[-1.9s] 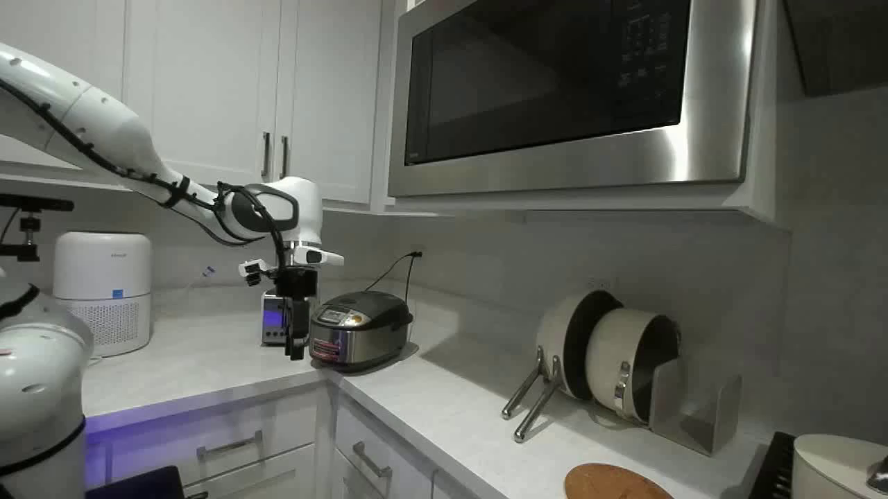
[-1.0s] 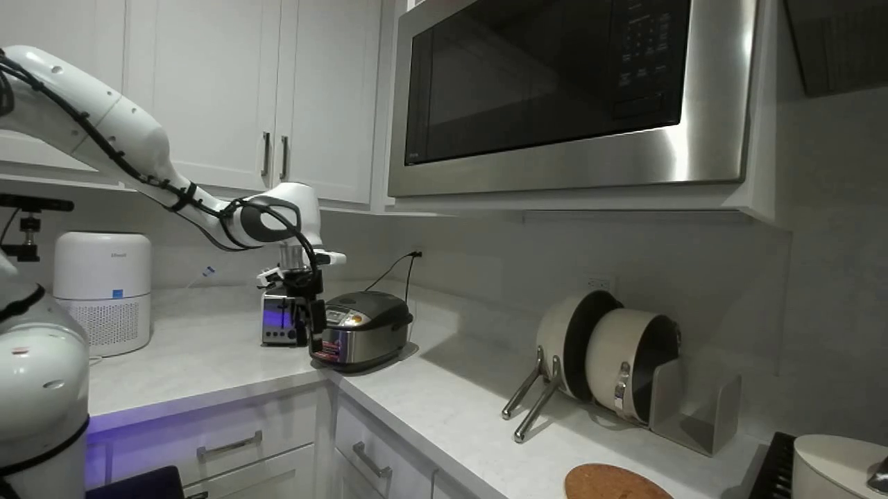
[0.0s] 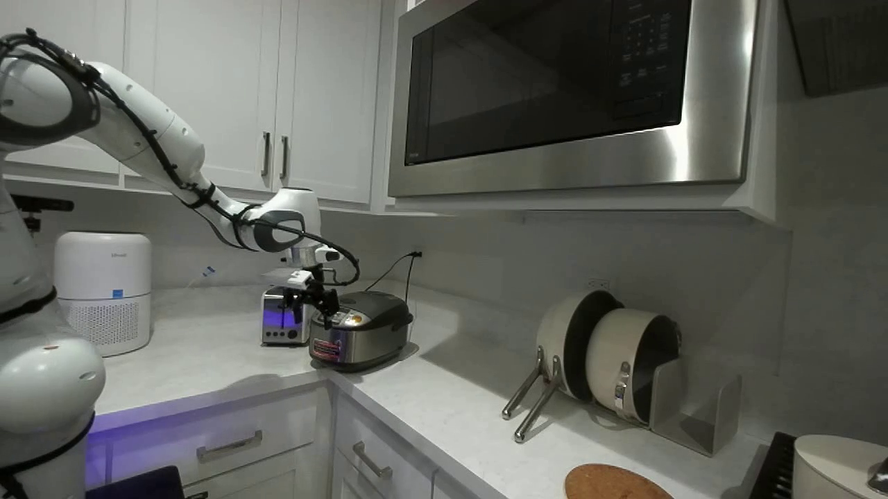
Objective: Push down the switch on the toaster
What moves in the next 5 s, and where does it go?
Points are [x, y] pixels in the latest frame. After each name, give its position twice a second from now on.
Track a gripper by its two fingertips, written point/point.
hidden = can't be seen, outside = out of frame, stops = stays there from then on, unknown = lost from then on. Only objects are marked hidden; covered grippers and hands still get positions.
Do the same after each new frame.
gripper: [329, 327]/[301, 323] [332, 316]/[303, 313] [330, 305]/[300, 302] [324, 296]/[294, 293] [309, 293]/[279, 291] [295, 296]/[275, 294] [286, 297]/[283, 297] [286, 298]/[286, 298] [287, 299]/[287, 299] stops

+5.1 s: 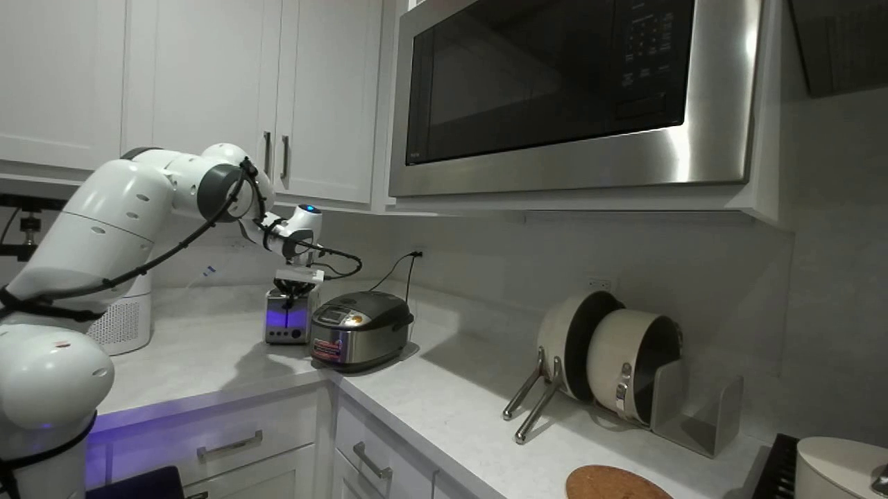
gripper: [291, 303]/[291, 303] [291, 303]/[291, 303] [290, 308]/[290, 308] [287, 313]/[287, 313] [284, 321]/[284, 321] [284, 324]/[284, 324] stops

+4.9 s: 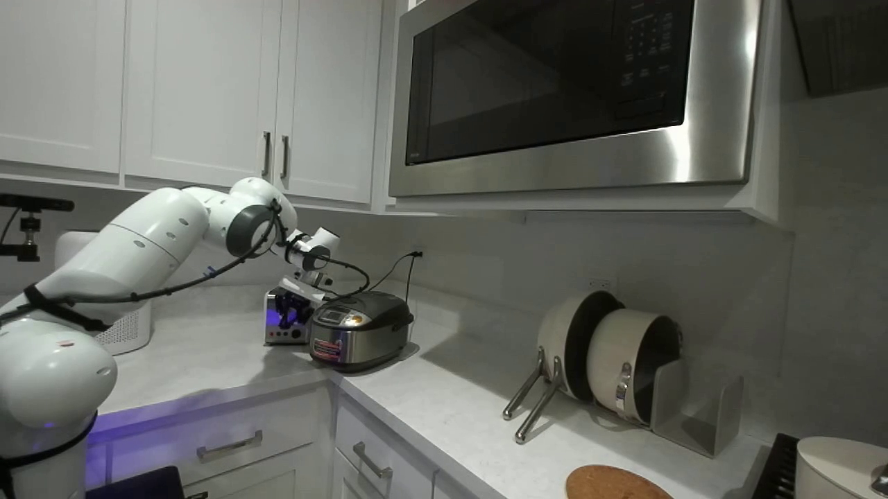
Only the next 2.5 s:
toaster lever switch: [286, 326] [286, 315] [286, 306] stops
gripper: [287, 328]/[281, 326] [298, 334]/[277, 326] [307, 325]/[282, 317] [311, 306]/[286, 298] [307, 290]/[280, 285] [290, 282]/[263, 278]

